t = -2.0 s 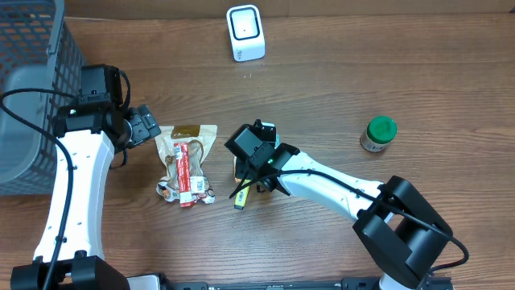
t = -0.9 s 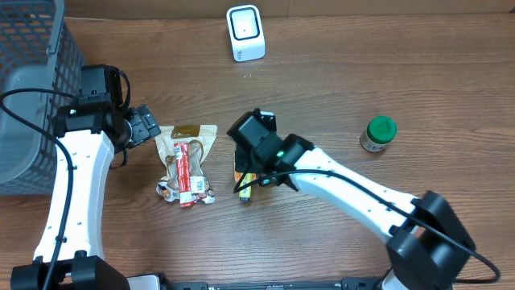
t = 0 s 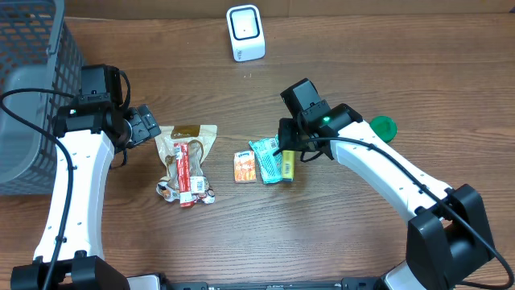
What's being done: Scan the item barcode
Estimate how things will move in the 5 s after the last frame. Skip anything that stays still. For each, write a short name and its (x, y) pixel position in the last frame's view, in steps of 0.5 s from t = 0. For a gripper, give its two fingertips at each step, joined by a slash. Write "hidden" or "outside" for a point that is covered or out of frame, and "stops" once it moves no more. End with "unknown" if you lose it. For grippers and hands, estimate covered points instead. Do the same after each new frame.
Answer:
yellow highlighter: (288, 159) (316, 154) (326, 155) (329, 153) (336, 153) (336, 151) hidden (326, 145) stops
robot's right gripper: (287, 139)/(294, 139) (317, 137)/(324, 136) (324, 137)/(331, 136) (321, 143)/(348, 141) (351, 150)/(353, 150) (340, 167)/(342, 167) (293, 145)/(301, 147) (314, 157)/(319, 159) (305, 147)/(310, 148) (305, 124)/(313, 126) (330, 137)/(340, 140)

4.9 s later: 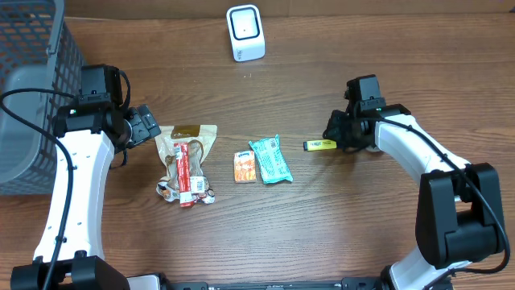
yellow highlighter: (326, 145) (326, 145) (326, 145) (324, 150) (320, 157) stops
robot's right gripper: (329, 131)/(339, 134) (327, 163)/(336, 166) (339, 112)/(339, 112) (342, 148)/(343, 148) (332, 154)/(341, 156) (330, 163)/(344, 163) (325, 170)/(337, 169) (325, 170)/(334, 169) (324, 170)/(333, 169) (322, 172)/(329, 170) (318, 168)/(323, 167)

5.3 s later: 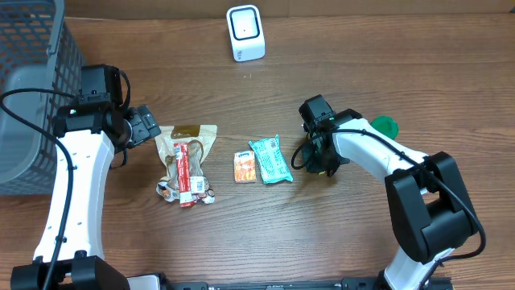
yellow highlighter: (318, 155) (299, 61) (294, 5) hidden hidden hidden (244, 17) hidden hidden (346, 69) (352, 115)
robot's right gripper: (317, 166)/(320, 166) (306, 101)/(310, 100) (297, 30)/(301, 29) (283, 25)/(286, 23) (275, 19)/(277, 16) (268, 24)/(269, 22) (273, 29)/(275, 27) (271, 30)/(272, 27) (324, 23)/(327, 21) (353, 103)/(356, 103) (349, 127)/(354, 128)

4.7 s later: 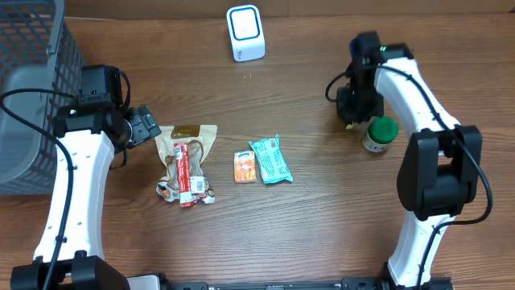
yellow highlighter: (353, 108) (352, 119) (355, 121) stops
teal packet: (271, 160) (271, 160) (271, 160) (271, 160) (271, 160) (271, 157) (274, 151) (277, 146) (277, 146) stops
small orange packet: (245, 167) (245, 167) (245, 167) (245, 167) (244, 169) (241, 178) stops
robot's right gripper: (347, 121)/(351, 121) (344, 126)/(360, 127) (320, 123)/(342, 121) (275, 165)/(283, 164) (260, 181)/(261, 181) (296, 164)/(296, 164) (309, 142)/(316, 142) (285, 143)/(299, 145) (283, 138)/(297, 141) (286, 138)/(297, 141) (293, 134)/(294, 134)

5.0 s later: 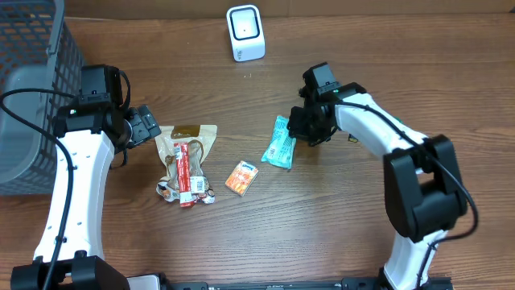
teal packet: (280, 143) (277, 137) (274, 132) (275, 144) (282, 142) (288, 1) hidden (254, 6) (256, 13) (253, 22) (256, 30)
robot's right gripper: (293, 134)/(294, 134) (293, 100)/(294, 100) (285, 116)/(285, 116) (289, 141)/(289, 141) (292, 138)/(292, 138) outside outside outside (256, 12)/(256, 12) (248, 23)/(248, 23) (246, 29)/(246, 29)

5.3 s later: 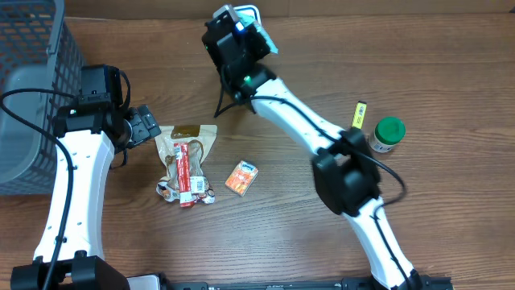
teal packet: (257, 34) (293, 86) (328, 138) (336, 148) stops
robot's right gripper: (256, 31)/(256, 31) (320, 109)/(320, 109) (316, 129)/(354, 127) (307, 110)/(344, 109) (300, 89)/(337, 89) (300, 89)/(336, 89) (300, 89)/(336, 89) (300, 89)/(337, 89) (300, 89)/(336, 89) (292, 81)/(327, 83) (293, 119)/(293, 119)

